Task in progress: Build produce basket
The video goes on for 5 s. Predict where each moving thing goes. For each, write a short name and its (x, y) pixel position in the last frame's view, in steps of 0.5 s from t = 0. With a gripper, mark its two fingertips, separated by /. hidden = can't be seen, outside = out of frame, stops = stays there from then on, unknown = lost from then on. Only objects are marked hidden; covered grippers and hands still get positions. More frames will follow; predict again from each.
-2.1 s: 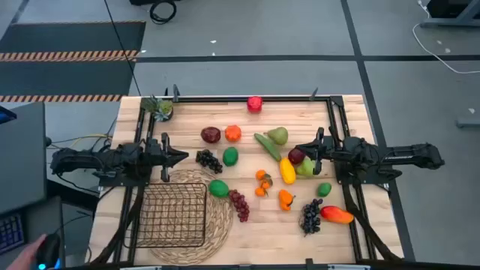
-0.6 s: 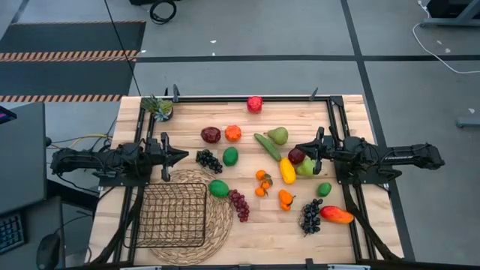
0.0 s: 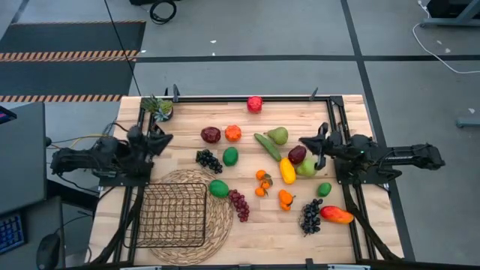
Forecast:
robot's left gripper: (173, 135)/(173, 137) (172, 117)/(172, 118) (198, 98)/(198, 99) (202, 97)/(203, 97) (209, 97)/(211, 99) (205, 115)/(211, 123) (206, 121)/(212, 132) (203, 149)/(207, 157) (199, 155)/(203, 162) (201, 157)/(204, 162) (207, 155)/(208, 157)
robot's right gripper: (299, 137)/(299, 137) (319, 108)/(319, 107) (304, 77)/(304, 76) (275, 69)/(275, 68) (249, 85)/(249, 85) (247, 122)/(248, 121) (276, 138)/(284, 131) (289, 128)/(299, 120) (290, 127)/(299, 120) (283, 136)/(292, 128) (281, 137)/(291, 129)

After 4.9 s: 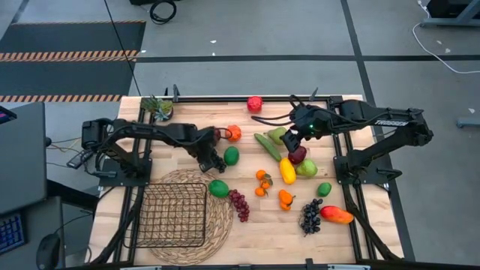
black grape bunch with leaf: (212, 161) (207, 162) (202, 162) (192, 180) (187, 193) (195, 199) stops
robot's left gripper: (207, 156)/(208, 158) (206, 151)/(207, 152) (197, 148)/(198, 150) (179, 178)/(179, 180) (171, 187)/(174, 192) (170, 186)/(176, 199) (203, 158)/(211, 168) (218, 141)/(226, 148) (222, 151)/(231, 157) (228, 150)/(240, 156) (230, 146)/(242, 150)
robot's right gripper: (281, 138)/(291, 129) (282, 133)/(292, 124) (283, 127)/(293, 119) (281, 125)/(291, 116) (280, 130)/(289, 120) (280, 129)/(290, 120) (281, 134)/(291, 127) (285, 142)/(295, 135) (288, 142)/(297, 135) (290, 142)/(299, 134) (292, 142)/(300, 133)

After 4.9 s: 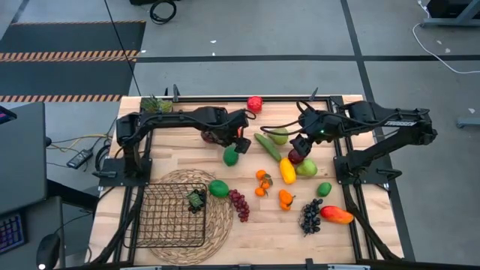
dark green avocado: (231, 156) (231, 156) (231, 155) (231, 156) (231, 156) (232, 157) (232, 156) (232, 158) (234, 160) (243, 157) (229, 157)
robot's left gripper: (229, 145)/(242, 150) (230, 151)/(243, 155) (230, 150)/(243, 154) (231, 147)/(244, 151) (223, 148)/(236, 153) (225, 154)/(239, 158) (226, 152)/(239, 155) (226, 157)/(239, 161) (228, 158)/(239, 163) (238, 154)/(248, 159) (238, 142)/(245, 149)
robot's right gripper: (291, 142)/(300, 133) (297, 142)/(305, 132) (298, 141)/(307, 131) (299, 140)/(307, 130) (301, 137)/(310, 127) (303, 137)/(312, 127) (303, 137)/(312, 127) (304, 137)/(314, 127) (305, 137)/(315, 127) (314, 134)/(325, 125) (312, 133)/(324, 126)

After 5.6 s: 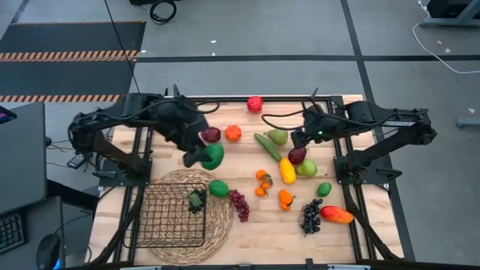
dark green avocado: (212, 156) (190, 168) (178, 187) (187, 197) (173, 229) (153, 213) (161, 204) stops
robot's left gripper: (207, 150)/(210, 160) (180, 160)/(183, 172) (172, 182)/(177, 194) (180, 188)/(187, 202) (182, 185)/(187, 202) (205, 167)/(211, 182) (227, 166)/(232, 181) (258, 172)/(261, 187) (263, 176)/(265, 190) (265, 175)/(268, 189) (261, 177)/(262, 184)
robot's right gripper: (292, 139)/(303, 134) (265, 164)/(275, 160) (277, 175)/(284, 166) (290, 156)/(296, 147) (292, 149)/(298, 141) (294, 152)/(300, 144) (298, 157)/(306, 148) (308, 169)/(316, 160) stops

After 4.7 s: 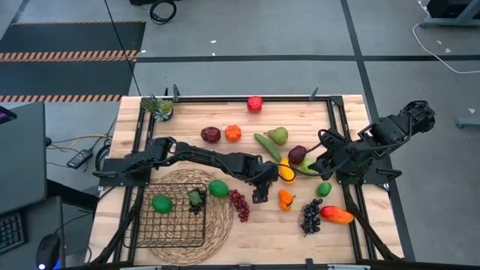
cluster of small oranges: (262, 182) (261, 181) (261, 180) (260, 179) (260, 180) (261, 180) (259, 179) (250, 176) (239, 174) (216, 178) (178, 194)
robot's left gripper: (264, 176)/(266, 189) (259, 180)/(259, 181) (263, 173)/(263, 174) (258, 174)/(260, 183) (258, 175)/(261, 190) (265, 173)/(267, 184) (265, 179)/(267, 182) (268, 178)/(268, 178) (240, 172)/(240, 173) (223, 179)/(223, 180) (184, 190)/(184, 191)

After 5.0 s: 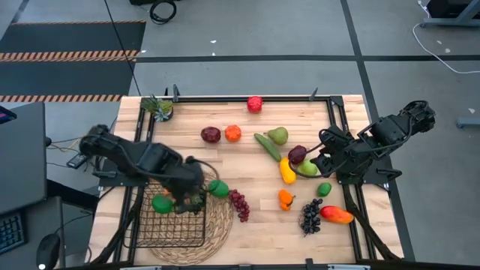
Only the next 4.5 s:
cluster of small oranges: (178, 194) (170, 206) (168, 213) stops
dark blue grape bunch: (311, 217) (311, 217) (311, 217) (311, 217) (311, 217) (311, 217) (311, 217) (311, 216) (305, 210) (298, 203)
robot's left gripper: (184, 190)/(184, 191) (178, 193)/(180, 200) (187, 180)/(192, 191) (225, 161)/(228, 170) (238, 156)/(241, 164) (240, 162)/(241, 171) (238, 168)/(237, 178) (237, 168)/(237, 178) (238, 164)/(238, 174) (239, 163)/(239, 173)
robot's right gripper: (312, 161)/(320, 152) (307, 161)/(315, 152) (283, 175)/(291, 164) (291, 194)/(300, 184) (301, 211)/(312, 203) (303, 229)/(315, 224) (304, 234)/(317, 231) (304, 235)/(315, 232) (305, 226)/(308, 225) (295, 213)/(296, 213)

